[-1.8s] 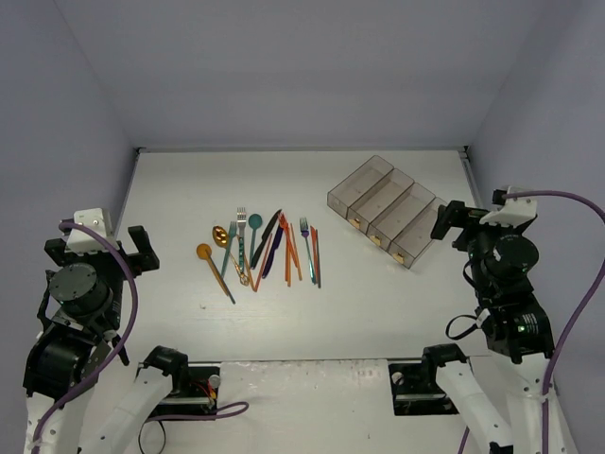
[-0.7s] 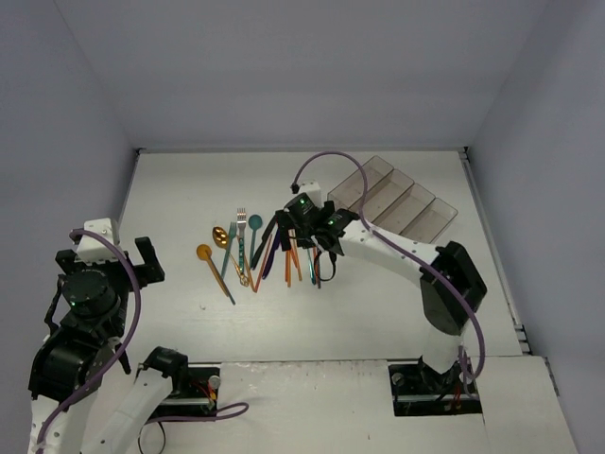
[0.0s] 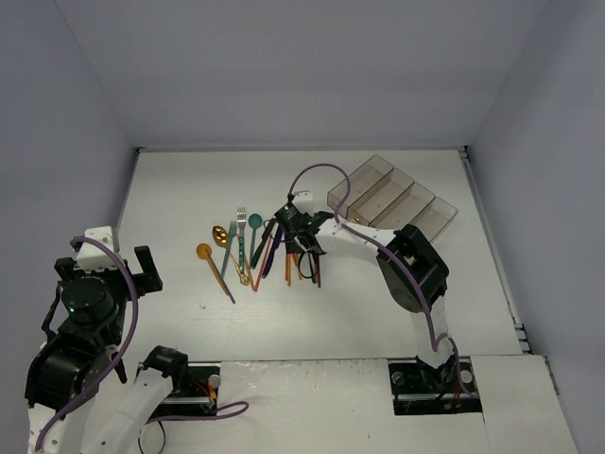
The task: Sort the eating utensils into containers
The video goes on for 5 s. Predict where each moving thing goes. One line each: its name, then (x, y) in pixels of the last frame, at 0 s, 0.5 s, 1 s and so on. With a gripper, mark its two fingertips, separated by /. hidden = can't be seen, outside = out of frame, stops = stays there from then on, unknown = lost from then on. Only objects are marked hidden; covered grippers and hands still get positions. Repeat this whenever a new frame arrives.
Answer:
iridescent metal fork: (308, 249) (305, 249) (310, 234) (339, 190) (364, 177) (364, 185) hidden (366, 189) stops
robot's left gripper: (102, 264)/(150, 257) (101, 265)/(150, 259) (102, 265)/(150, 258) (107, 261)/(154, 254) (114, 260)/(160, 253) (116, 260)/(162, 254) (119, 260)/(165, 254) (124, 261)/(169, 256) (132, 266)/(175, 259) stops
robot's right gripper: (296, 247)/(310, 246) (302, 243)/(310, 242) (303, 238)/(306, 238) (354, 159)/(357, 160) (372, 165)/(374, 166) (368, 173)/(370, 176) (352, 173)/(365, 179) (294, 205)/(309, 202) (283, 231)/(295, 227) (281, 232)/(289, 229) (282, 233)/(289, 231)

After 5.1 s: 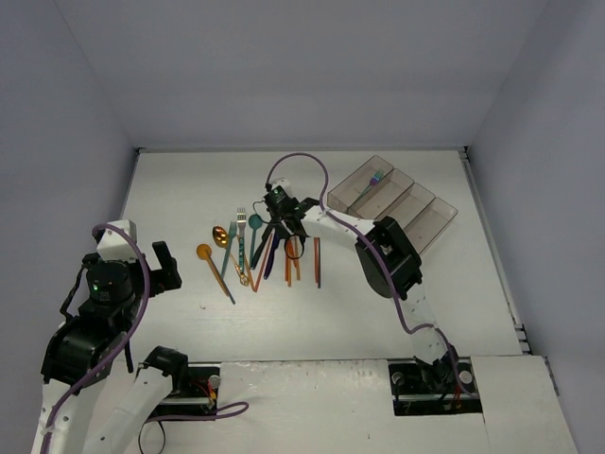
orange plastic fork: (288, 238) (291, 238) (311, 207) (363, 173) (357, 184) (357, 188) (357, 188) (357, 188) (357, 188) (357, 188) hidden
teal plastic fork: (229, 247) (229, 247) (229, 247) (229, 247) (229, 247) (229, 247) (229, 247) (229, 247) (229, 247) (237, 240) (278, 209)
orange chopstick: (296, 252) (311, 250) stops
orange plastic spoon: (212, 266) (212, 266) (212, 266) (212, 266) (212, 266) (212, 266) (212, 266) (212, 266) (201, 257) stops
robot's left gripper: (131, 266)/(174, 259) (130, 266)/(173, 260) (129, 266)/(172, 259) (127, 259)/(171, 254) (139, 251)/(182, 249) (171, 237)/(209, 236) (203, 246)/(231, 248) (219, 265)/(232, 267) (227, 260)/(229, 261) (225, 254)/(226, 254) (270, 227)/(272, 227)
robot's right gripper: (283, 233)/(289, 231) (286, 231)/(289, 230) (312, 181)/(315, 181) (368, 159)/(370, 161) (360, 173)/(367, 177) (365, 170)/(379, 174) (380, 199)/(399, 203) (382, 217)/(402, 221) (382, 221)/(402, 225) (379, 221)/(399, 224) (334, 202)/(353, 204)

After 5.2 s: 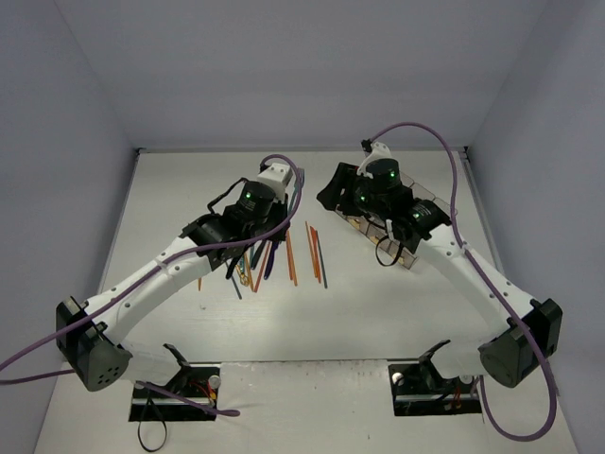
teal plastic fork: (294, 196) (304, 196) (305, 195) (321, 189) (363, 175) (359, 181) stops
robot's left gripper: (286, 222)/(288, 223) (297, 223)/(299, 224) (299, 222)/(301, 223) (264, 225)/(294, 228) (206, 248)/(238, 246) (198, 259)/(230, 256) (205, 258)/(236, 256) (220, 237)/(245, 237) (232, 240)/(245, 240) (239, 237)/(248, 237) (241, 230)/(247, 230)
robot's right gripper: (318, 196)/(336, 199) (298, 198)/(312, 200) (298, 199)/(301, 199) (315, 190)/(318, 191) (362, 166)/(364, 168) (361, 178)/(366, 182) (369, 164)/(387, 175) (392, 177)/(415, 186) (396, 210)/(419, 218) (396, 213)/(420, 222) (395, 215)/(419, 224)

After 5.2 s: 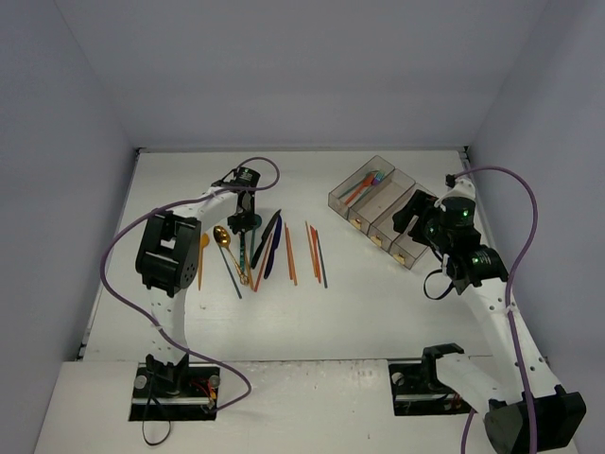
silver fork with green handle: (241, 238) (240, 229) (245, 212) (256, 204) (264, 205) (273, 206) (283, 207) (336, 184) (364, 175) (361, 185) (363, 189)
robot's left gripper: (242, 230)/(245, 230) (238, 225)/(240, 225) (244, 202)/(247, 202) (258, 189)/(260, 188) (259, 196)/(262, 195) (254, 199)/(264, 196) (222, 191)/(252, 185) (166, 238)/(206, 236) (150, 262)/(191, 258) stops
robot's right gripper: (395, 216)/(419, 224) (389, 213)/(414, 221) (312, 215)/(338, 213) (262, 220)/(286, 216) (261, 214)/(265, 214) (261, 217)/(264, 217) (283, 213)/(286, 213) (354, 174)/(357, 176) (362, 175)/(364, 177) (359, 178)/(361, 181) (360, 167)/(374, 178)

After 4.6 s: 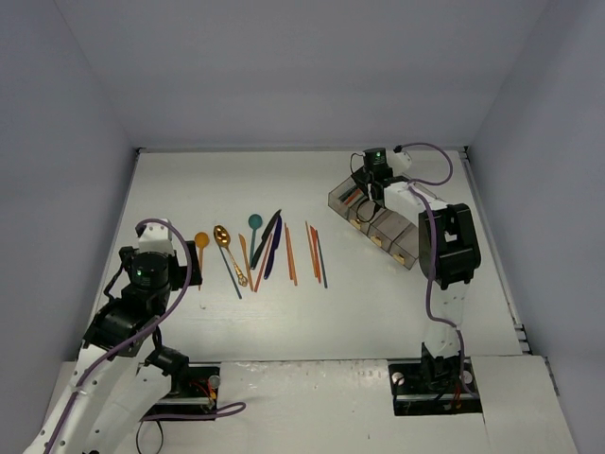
dark teal chopstick: (321, 259) (321, 259) (321, 259) (321, 259) (323, 259) (325, 258) (360, 198) (382, 196) (383, 204) stops
robot's right gripper: (357, 176)/(362, 182) (362, 163)/(377, 174) (317, 214)/(337, 213) (322, 252)/(336, 251) (321, 259)/(330, 258) (325, 256)/(328, 256) (365, 182)/(367, 183) (390, 186)/(392, 188) (382, 195)/(385, 198) (354, 183)/(367, 187) (307, 236)/(318, 235)

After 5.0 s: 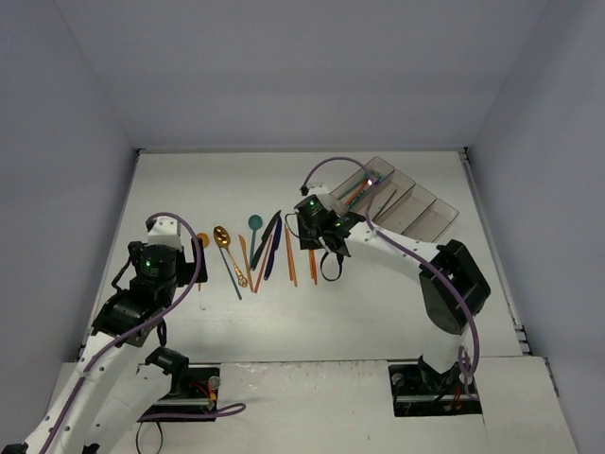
orange plastic knife: (313, 253) (312, 253) (312, 253) (312, 253) (311, 253) (311, 253) (325, 253) stops
robot's right gripper: (305, 239)/(316, 238) (303, 257)/(312, 255) (302, 249)/(310, 247) (303, 245)/(310, 244) (303, 245)/(310, 244) (300, 245)/(309, 243) (313, 246)/(322, 244) (315, 249)/(324, 247) (309, 248)/(320, 246) (312, 256)/(321, 254) (311, 256)/(314, 255)

